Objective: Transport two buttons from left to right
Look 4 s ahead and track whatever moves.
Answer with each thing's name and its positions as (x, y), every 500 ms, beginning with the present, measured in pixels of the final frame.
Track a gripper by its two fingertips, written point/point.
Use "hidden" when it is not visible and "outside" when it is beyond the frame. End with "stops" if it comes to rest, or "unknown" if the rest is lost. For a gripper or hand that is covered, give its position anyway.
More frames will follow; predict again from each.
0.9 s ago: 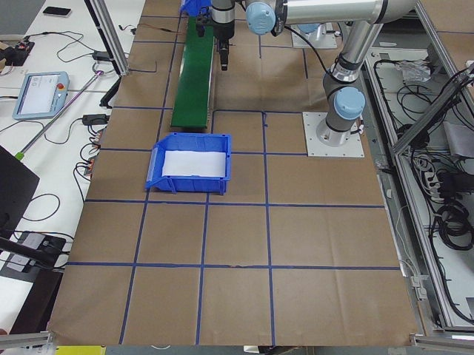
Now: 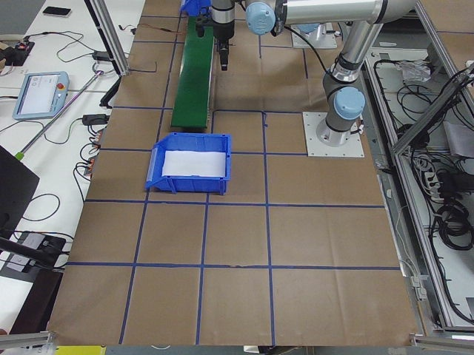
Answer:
robot's right gripper: outside (204, 3)/(204, 0) (202, 1)/outside outside outside outside outside stops

